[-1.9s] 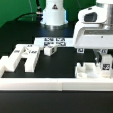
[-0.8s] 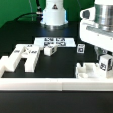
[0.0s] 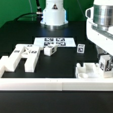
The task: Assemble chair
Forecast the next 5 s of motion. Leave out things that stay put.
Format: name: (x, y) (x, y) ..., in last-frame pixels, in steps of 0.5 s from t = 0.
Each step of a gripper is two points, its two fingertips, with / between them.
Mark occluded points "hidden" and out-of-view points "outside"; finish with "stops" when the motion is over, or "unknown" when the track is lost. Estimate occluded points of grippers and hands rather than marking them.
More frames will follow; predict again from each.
gripper: (103, 60)/(109, 65) (99, 59)/outside (98, 61)/outside (97, 62)/outside (99, 63)/outside (101, 63)/(111, 62) (101, 62)/(111, 64) (102, 61)/(110, 65) (100, 60)/outside (98, 60)/outside (96, 62)/outside

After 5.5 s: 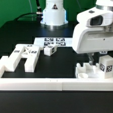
white chair leg: (106, 67) (105, 67) (104, 67) (104, 67) (105, 67) (106, 67) (106, 67) (106, 67) (105, 67) (104, 67) (103, 68)
gripper: (95, 64)/outside (100, 64)/(109, 63) (99, 64)/(109, 64) (100, 63)/(109, 66) (102, 62)/(110, 66) (96, 61)/outside (96, 63)/outside (96, 64)/outside (99, 65)/(111, 63) (100, 64)/(109, 64) (99, 63)/(109, 65)

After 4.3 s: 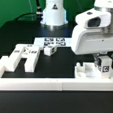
white chair leg: (105, 67) (104, 68) (104, 68) (106, 68) (106, 68) (106, 68) (106, 68) (105, 68) (104, 67) (100, 67) (96, 67)
white chair seat: (91, 74) (90, 74) (91, 74) (92, 74) (92, 74) (92, 74) (92, 74) (91, 74) (91, 73) (88, 73) (85, 73)
gripper: (100, 64)/(109, 63) (99, 64)/(109, 64) (102, 63)/(111, 65) (101, 62)/(112, 66) (97, 61)/outside (96, 63)/outside (96, 64)/outside (95, 65)/outside (99, 64)/(109, 64) (93, 63)/(103, 65) (86, 62)/(94, 65)

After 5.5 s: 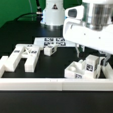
gripper: (82, 55)/(101, 61) (68, 45)/(86, 50) (61, 44)/(78, 49) (44, 44)/(58, 48) (40, 44)/(54, 48) (38, 43)/(51, 47) (37, 41)/(51, 44) (36, 38)/(50, 42) (35, 41)/(50, 44) (34, 41)/(49, 44) (36, 40)/(51, 44)

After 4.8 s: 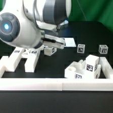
white chair leg: (51, 50) (51, 50) (51, 50) (51, 50) (51, 50) (54, 50) (59, 50) stops
white chair backrest: (24, 56) (24, 56) (24, 56) (24, 56) (26, 56) (28, 56) (29, 56) (28, 56) stops
gripper: (36, 39)/(51, 43) (38, 41)/(53, 45) (40, 45)/(55, 48) (41, 47)/(56, 50) (41, 48)/(56, 52) (45, 48)/(50, 49) (47, 48)/(47, 48) (44, 48)/(49, 49) (36, 35)/(50, 40) (36, 35)/(50, 41) (43, 29)/(56, 36)

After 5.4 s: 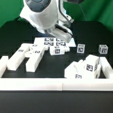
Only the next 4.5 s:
gripper: (43, 28)/(56, 35) (44, 28)/(57, 35) (44, 31)/(57, 38) (46, 33)/(59, 39) (44, 34)/(57, 41) (44, 34)/(57, 41) (38, 30)/(46, 39) (39, 32)/(45, 41) (43, 32)/(47, 41) (45, 33)/(47, 41)

